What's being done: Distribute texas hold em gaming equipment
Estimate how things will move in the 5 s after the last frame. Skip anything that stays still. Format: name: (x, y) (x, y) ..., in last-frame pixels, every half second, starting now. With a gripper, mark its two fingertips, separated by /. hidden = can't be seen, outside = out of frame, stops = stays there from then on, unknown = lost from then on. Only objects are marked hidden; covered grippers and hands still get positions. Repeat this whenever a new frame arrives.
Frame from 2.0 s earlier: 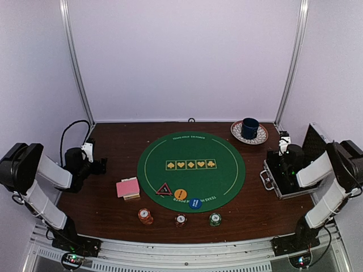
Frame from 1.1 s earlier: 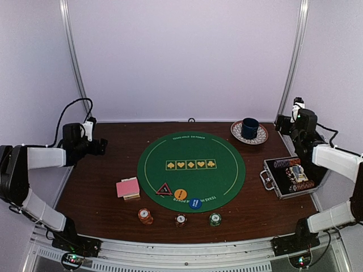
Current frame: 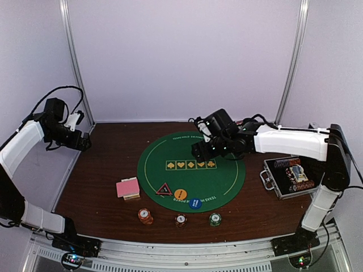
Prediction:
red and black triangular marker: (164, 190) (164, 190) (162, 190) (159, 189) (155, 179) (151, 169) stops
robot's left gripper: (73, 142)/(91, 145) (76, 146)/(93, 150) (78, 143)/(94, 147) stops
robot's right gripper: (193, 153)/(210, 146) (166, 189)/(180, 177) (166, 199)/(175, 188) (164, 196)/(169, 190) (157, 183)/(161, 179) (152, 172)/(160, 167) (166, 179)/(183, 168) (177, 199)/(193, 187) (176, 200)/(189, 190) (178, 198)/(187, 191) (185, 185)/(193, 180)

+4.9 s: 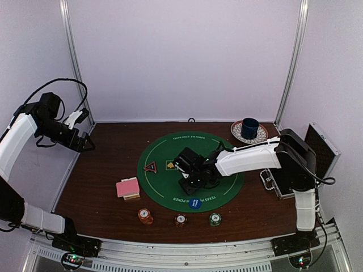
orange big blind button: hidden (193, 166) (195, 165) hidden hidden hidden hidden hidden hidden hidden (189, 144)
robot's right gripper: (184, 188)/(192, 183) (186, 167)/(193, 163) (184, 154)/(194, 150) (190, 165)/(205, 159) (190, 173)/(202, 169) (190, 168)/(198, 165) (189, 157)/(196, 155) (188, 149)/(195, 148) (185, 148)/(195, 146) (183, 180)/(197, 172) (187, 205)/(198, 195)

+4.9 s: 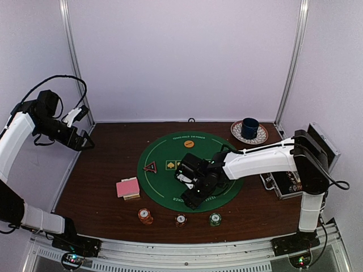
robot's right gripper: (187, 205)/(198, 195) (187, 206)/(198, 196) (191, 204)/(200, 196) (206, 196)/(215, 190) (213, 195)/(224, 188) (212, 197)/(227, 185) (206, 218)/(219, 204) (208, 223)/(219, 211) (209, 223)/(218, 213) stops

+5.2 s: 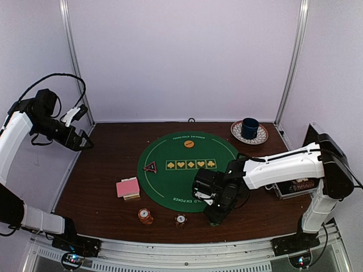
robot's right gripper: (211, 221)/(218, 214) (198, 188)/(206, 182) (193, 144)/(201, 141) (196, 149)/(203, 147) (194, 150)/(205, 148) (194, 147)/(209, 143) (204, 200)/(222, 187) (207, 217)/(223, 204) (206, 221)/(219, 210) stops

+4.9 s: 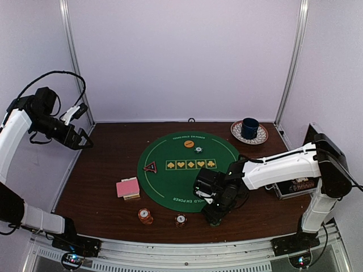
green poker chip: (215, 219) (215, 219) hidden hidden hidden (159, 181) (159, 181) (159, 181) hidden hidden (155, 177)
green poker chip: (215, 219) (215, 219) hidden hidden (160, 182) stops
robot's right gripper: (208, 221)/(218, 212) (210, 221)/(218, 214) (209, 217)/(216, 211) (175, 197)/(182, 192) (154, 185)/(161, 181) (152, 181)/(159, 178) (148, 181)/(159, 176) (153, 182)/(163, 176) (153, 184)/(165, 177) (169, 180)/(185, 170) (210, 218)/(227, 205)

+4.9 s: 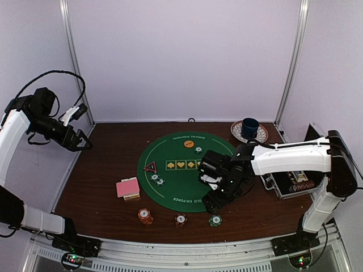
green poker chip: (215, 220) (215, 220) hidden (208, 226) (186, 236) (176, 240) stops
green poker chip: (215, 221) (215, 221) hidden (215, 221) (215, 221) (215, 221) hidden hidden (227, 196) (231, 186) (230, 186)
robot's right gripper: (208, 212)/(224, 200) (208, 222)/(224, 211) (211, 226)/(222, 217) (212, 223)/(221, 216) (211, 222)/(223, 211) (208, 225)/(222, 212) (209, 224)/(218, 216) (214, 222)/(221, 215) (223, 190)/(231, 186) (226, 187)/(234, 184) (225, 186)/(237, 181)

